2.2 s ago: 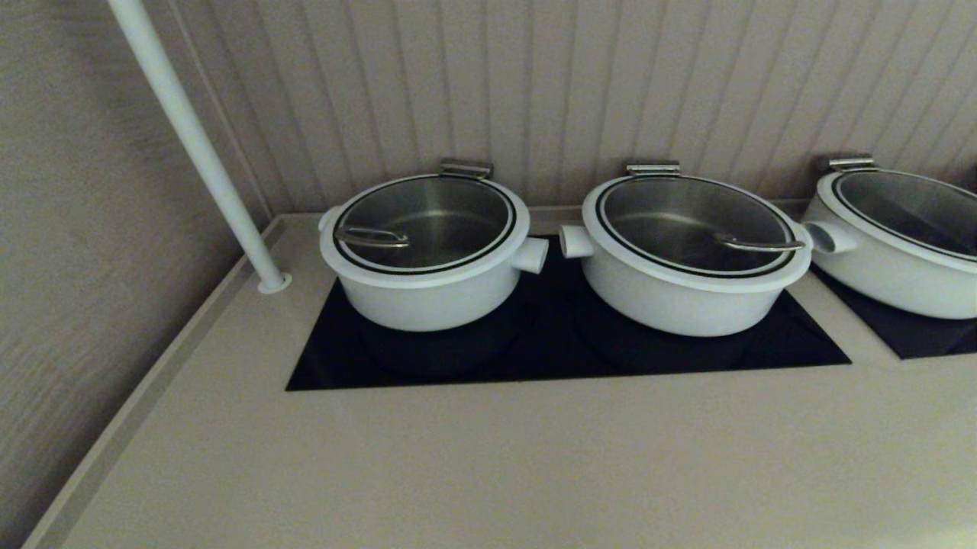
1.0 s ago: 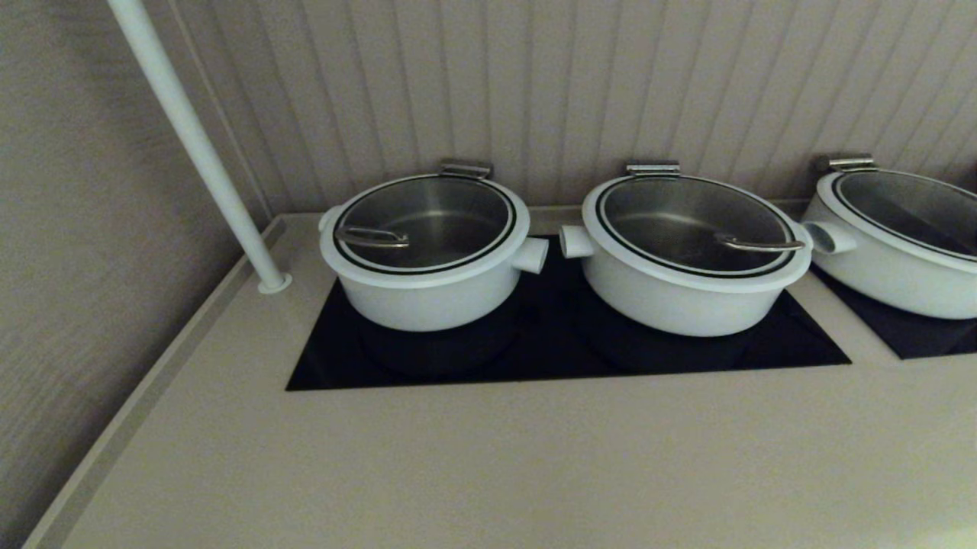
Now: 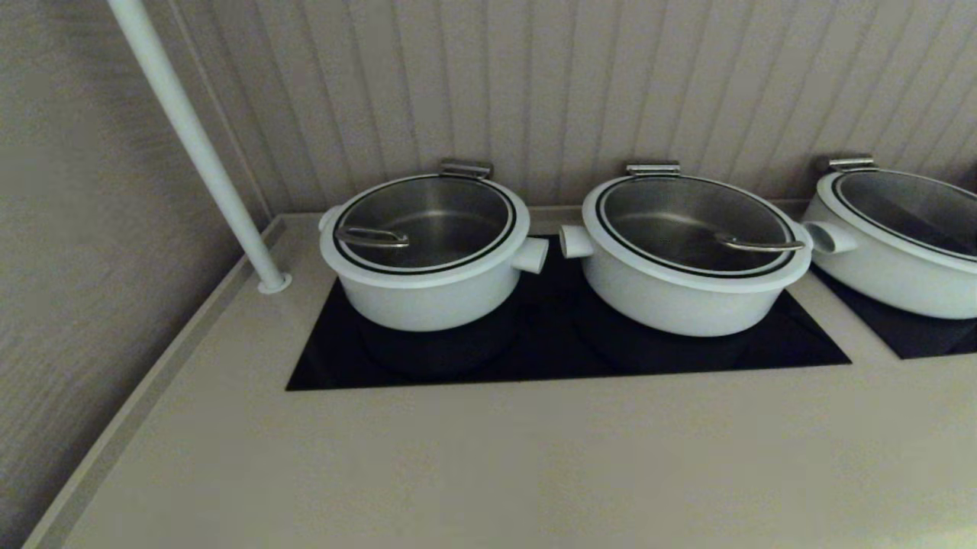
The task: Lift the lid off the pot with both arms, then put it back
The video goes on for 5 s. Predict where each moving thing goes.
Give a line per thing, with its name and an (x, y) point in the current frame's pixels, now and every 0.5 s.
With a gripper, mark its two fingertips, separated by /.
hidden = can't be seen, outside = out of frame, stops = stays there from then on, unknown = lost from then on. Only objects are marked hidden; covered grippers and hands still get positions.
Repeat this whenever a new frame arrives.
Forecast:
robot's left gripper: outside outside outside outside outside outside outside outside (84, 383)/(87, 387) (187, 376)/(189, 379) (260, 357)/(262, 359)

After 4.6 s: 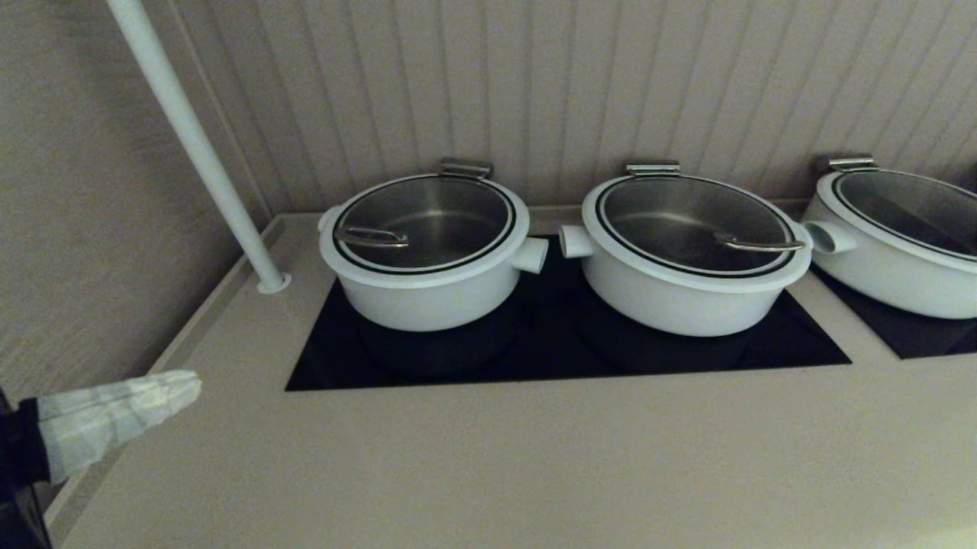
robot's left gripper: (202, 372)/(205, 374) (271, 346)/(273, 348) (315, 312)/(317, 314) (339, 307)/(341, 308) (360, 283)/(362, 284) (379, 278)/(381, 279) (384, 268)/(386, 269) (384, 252)/(386, 253) (385, 256)/(387, 257) (381, 250)/(383, 251) (381, 239)/(383, 240)

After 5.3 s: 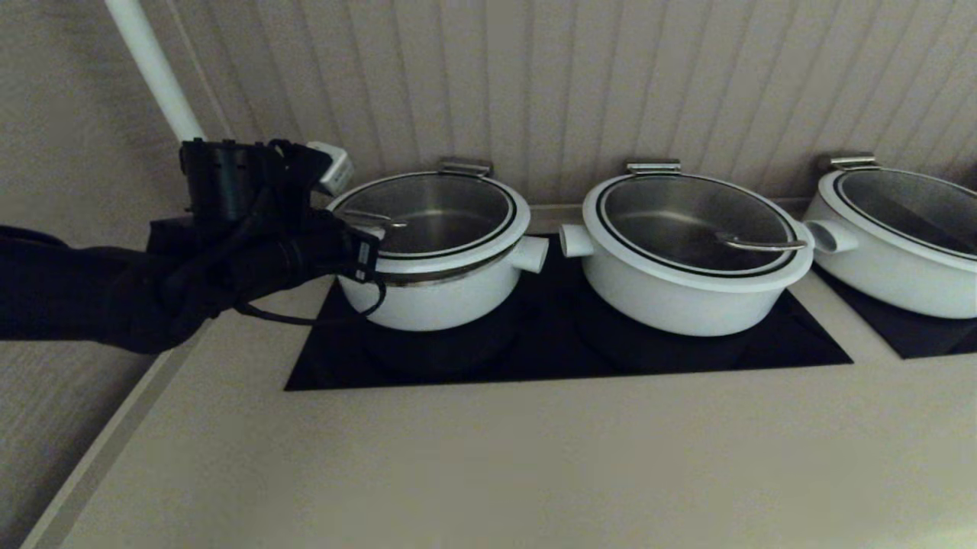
glass pot lid with white rim: (426, 218) (424, 207) (423, 197) stops
robot's left gripper: (382, 229)/(384, 229) (382, 201)/(384, 202) (380, 185)/(383, 186) (377, 164)/(379, 165) (374, 158)/(377, 159) (380, 163)/(382, 164) (387, 165)/(389, 165) (391, 169)/(393, 170) stops
robot's right gripper: outside outside outside outside outside outside outside outside (862, 400)/(864, 397) (695, 321)/(697, 318) (594, 291)/(595, 289)

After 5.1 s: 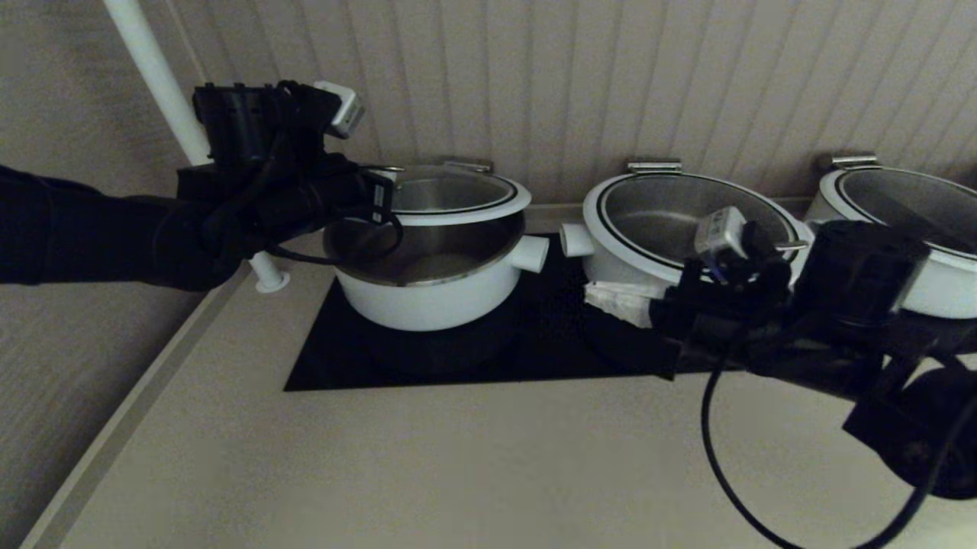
robot's right gripper: (583, 287)/(585, 284) (523, 269)/(525, 267) (506, 257)/(508, 255) (497, 240)/(499, 238) (491, 209)/(493, 207) (489, 210)/(491, 208) (488, 213)/(490, 211) (467, 226)/(469, 224) (457, 239)/(459, 237) (471, 219)/(472, 217) (476, 202)/(477, 201)

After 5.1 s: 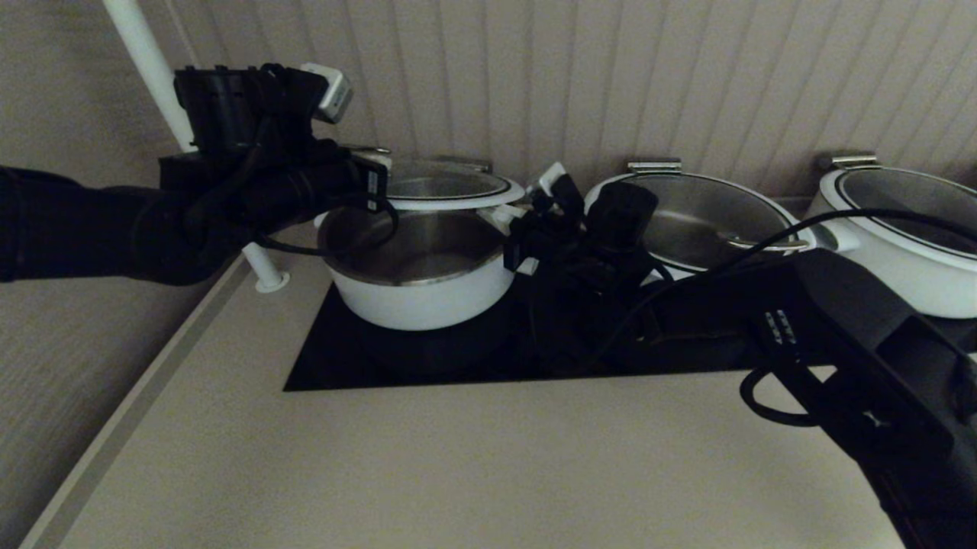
glass pot lid with white rim: (417, 181) (417, 178) (417, 175) (417, 175) (415, 172) (412, 166) stops
robot's left gripper: (388, 159)/(390, 160) (385, 160)/(387, 161) (374, 148)/(376, 149) (356, 136)/(358, 136) (341, 171)/(344, 171) (331, 200)/(333, 201) (340, 187)/(342, 187) (361, 198)/(363, 199) (367, 179)/(369, 180) (377, 171)/(380, 172) (380, 176)/(382, 176)
robot's right gripper: (476, 198)/(478, 196) (480, 191)/(482, 189) (480, 192)/(482, 190) (487, 190)/(488, 189) (497, 188)/(498, 187) (496, 176)/(498, 175) (496, 172)/(498, 171) (494, 165)/(496, 164) (476, 169)/(478, 167) (470, 197)/(472, 195) (488, 214)/(489, 212)

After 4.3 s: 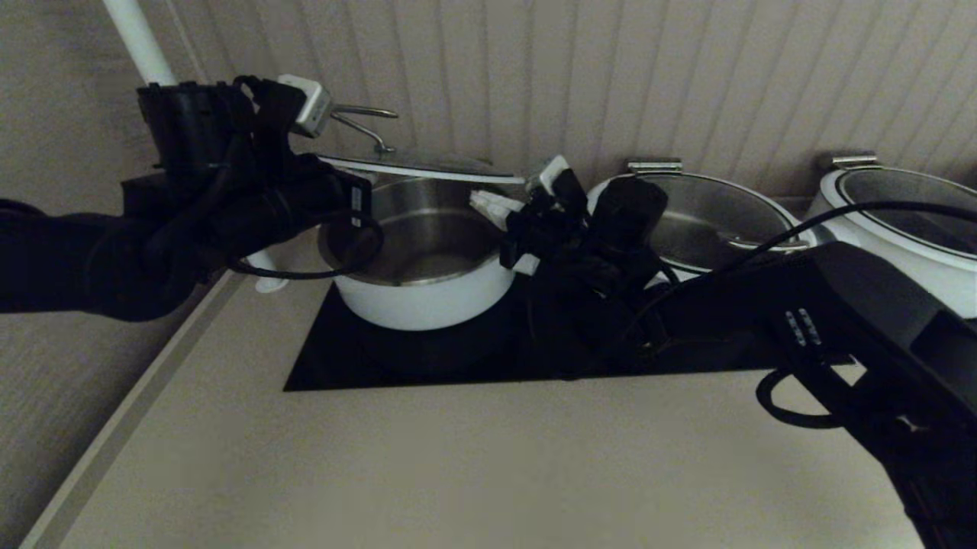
robot's right gripper: (468, 190)/(470, 188) (479, 204)/(480, 202) (523, 250)/(524, 248) (679, 264)/(681, 263) (811, 402)/(814, 401) (869, 518)/(872, 516) outside outside outside outside outside

